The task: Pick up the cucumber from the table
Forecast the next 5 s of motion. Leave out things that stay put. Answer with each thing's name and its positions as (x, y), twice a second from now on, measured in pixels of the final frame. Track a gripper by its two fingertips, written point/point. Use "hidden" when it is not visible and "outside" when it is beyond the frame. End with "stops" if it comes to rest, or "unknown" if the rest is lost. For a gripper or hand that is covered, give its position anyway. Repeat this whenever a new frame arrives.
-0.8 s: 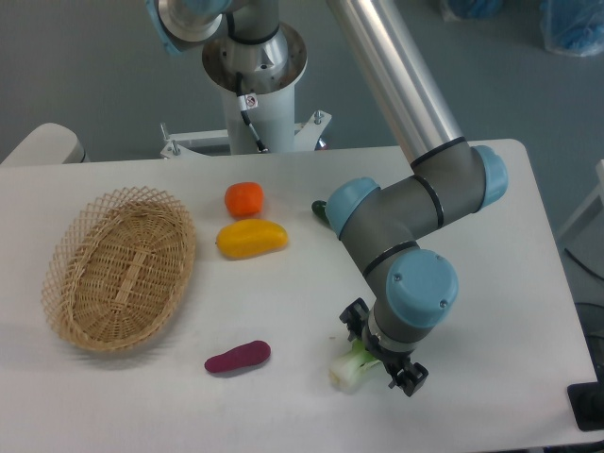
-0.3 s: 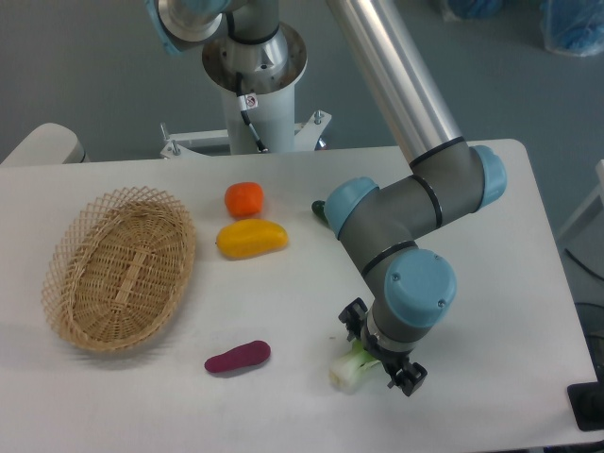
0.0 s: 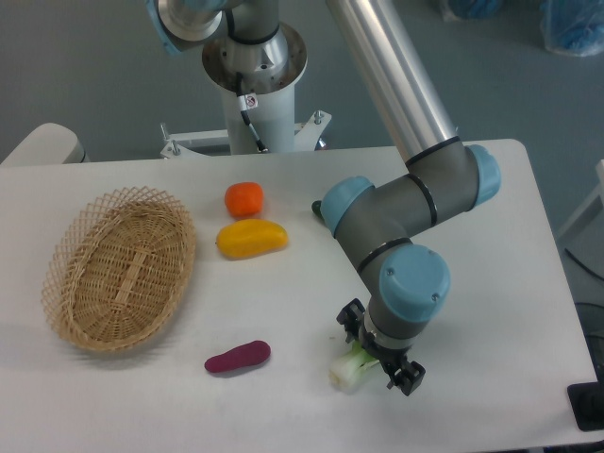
dark green cucumber: (354, 223) (354, 223) (354, 223) (354, 223) (354, 223) (354, 223) (356, 223) (370, 227) (380, 265) (390, 308) (402, 344)
gripper: (391, 383)/(354, 341) (397, 350)/(359, 310) (377, 306)/(355, 261) (374, 270)/(364, 225) (359, 247)/(356, 203) (358, 240)/(357, 198) (351, 234)/(350, 218) (368, 237)/(367, 226) (383, 260)/(380, 248) (387, 317)/(381, 304) (405, 355)/(397, 342)

